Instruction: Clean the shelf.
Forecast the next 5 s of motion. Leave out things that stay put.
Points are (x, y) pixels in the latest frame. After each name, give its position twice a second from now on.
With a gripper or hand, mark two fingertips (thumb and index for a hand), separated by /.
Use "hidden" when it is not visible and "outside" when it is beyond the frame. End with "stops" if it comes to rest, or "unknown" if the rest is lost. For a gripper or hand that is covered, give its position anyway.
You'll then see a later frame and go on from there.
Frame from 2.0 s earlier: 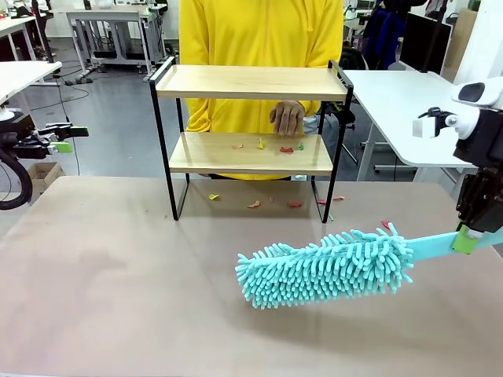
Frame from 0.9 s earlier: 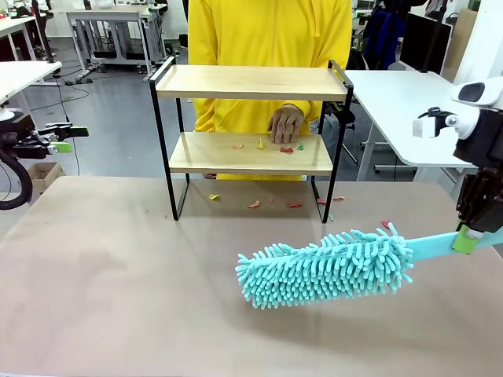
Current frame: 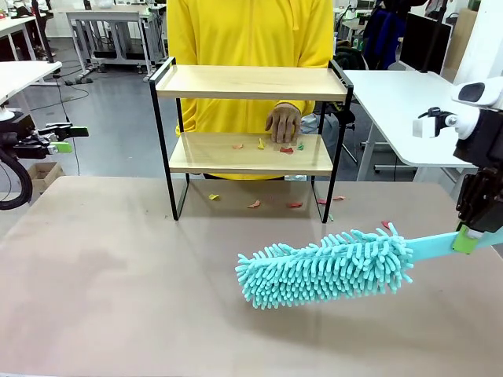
turquoise microfiber duster: (350, 265) (349, 265) (279, 202) (240, 172) (224, 165) (215, 156) (198, 140) (195, 139) (193, 149) (195, 150) (242, 149)
green paper scrap: (300, 146) (300, 146) (300, 146) hidden hidden hidden hidden (300, 146) (300, 146) (300, 146) (310, 161)
human hand on the right: (266, 130)/(273, 141) (265, 126)/(272, 138) (266, 123)/(273, 135) (267, 123)/(274, 134) (268, 123)/(274, 133) (267, 120)/(273, 131) outside outside outside outside outside
robot's right gripper: (456, 247)/(458, 250) (454, 246)/(456, 249) (380, 209)/(379, 211) (275, 185)/(269, 185) (267, 186)/(260, 186) (238, 175)/(231, 175) (206, 155)/(199, 154) (188, 153)/(182, 152) (190, 174)/(184, 173) (191, 173)/(185, 173) (248, 177)/(242, 176)

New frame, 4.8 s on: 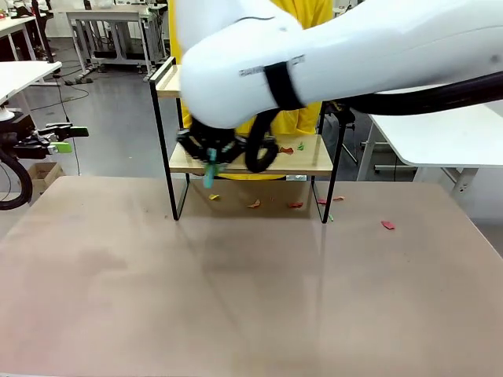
turquoise microfiber duster: (216, 149) (281, 149) (319, 148) (319, 142) (321, 138) (325, 198) (352, 249) (384, 288) stops
red paper scrap: (287, 149) hidden (327, 205) (327, 205) (327, 205) hidden (327, 205) stops
green paper scrap: (300, 146) (324, 183) (336, 207) (336, 207) (336, 207) hidden (336, 207) stops
robot's right gripper: (215, 174)/(209, 173) (301, 185)/(295, 184) (330, 187)/(324, 186) (330, 180)/(324, 179) (360, 168)/(355, 168) (384, 210)/(381, 212) (455, 246)/(456, 249) (499, 273)/(501, 277) stops

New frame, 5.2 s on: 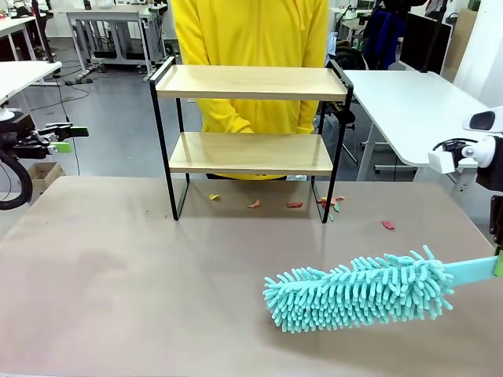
turquoise microfiber duster: (384, 290) (384, 290) (384, 290) (384, 290) (384, 290) (374, 286) (328, 266) (282, 246) (245, 234) (227, 227) (217, 218)
robot's right gripper: (499, 272)/(501, 276) (499, 272)/(501, 276) (499, 272)/(501, 276) (499, 272)/(501, 276) (499, 272)/(501, 276) (499, 272)/(501, 276) (497, 272)/(500, 276) (393, 256)/(391, 259) (284, 256)/(279, 257) (286, 258)/(281, 259) (246, 254)/(239, 254)

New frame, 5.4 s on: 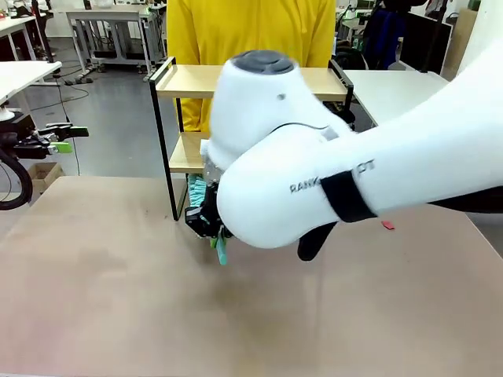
turquoise microfiber duster: (209, 211) (204, 203) (201, 203) (213, 204) (253, 206) (307, 211) (313, 210) (301, 207) (316, 222) (377, 237) (394, 238)
small yellow paper scrap: hidden hidden (324, 199) (324, 199) (324, 199) hidden hidden hidden (335, 199) stops
orange paper scrap: hidden hidden (332, 202) (332, 202) (332, 202) hidden hidden hidden (347, 203) stops
red paper scrap: hidden hidden (296, 204) (296, 204) (296, 204) hidden hidden hidden (335, 204) stops
robot's right gripper: (220, 244)/(214, 243) (197, 229)/(191, 229) (200, 236)/(195, 236) (202, 237)/(197, 237) (254, 234)/(249, 234) (319, 245)/(313, 245) (327, 248)/(322, 248) (322, 230)/(316, 231) (368, 247)/(363, 249) (487, 241)/(486, 245) outside

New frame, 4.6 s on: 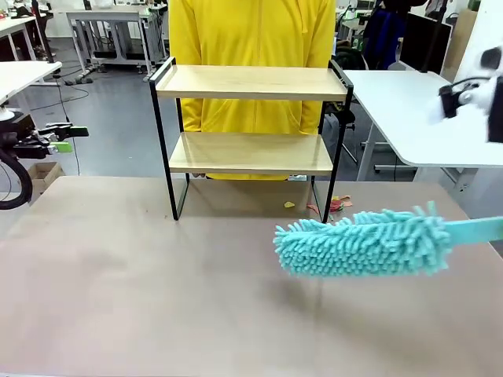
turquoise microfiber duster: (389, 240) (396, 237) (401, 236) (394, 226) (360, 186) (338, 181) (336, 191) (334, 201) stops
robot's left gripper: (76, 148)/(92, 132) (76, 148)/(92, 132) (76, 148)/(92, 132) (76, 148)/(92, 132) (84, 159)/(99, 142) (122, 184)/(126, 161) (134, 174)/(136, 152) (168, 194)/(174, 169) (209, 215)/(217, 188) (237, 228)/(246, 198) (272, 240)/(277, 207)
robot's right gripper: outside outside outside outside (456, 174)/(457, 177) (425, 179)/(427, 183) (424, 191)/(427, 195) stops

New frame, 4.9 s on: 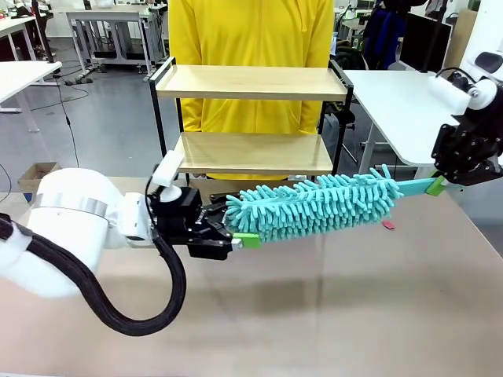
turquoise microfiber duster: (336, 203) (337, 205) (337, 206) (338, 207) (341, 210) (344, 214) (343, 206) (307, 129) (196, 25) (93, 32) (59, 75)
robot's left gripper: (265, 237)/(271, 205) (292, 225)/(292, 218) (291, 218)/(291, 218) (288, 216)/(288, 211) (288, 217)/(288, 211) (288, 218)/(288, 212) (288, 218)/(288, 213) (270, 144)/(269, 139) (148, 9)/(145, 6) (22, 19)/(15, 17) (13, 74)/(6, 73)
robot's right gripper: (425, 189)/(428, 193) (426, 189)/(430, 193) (427, 189)/(430, 193) (427, 191)/(430, 195) (425, 167)/(446, 195) (481, 125)/(498, 152) outside outside stops

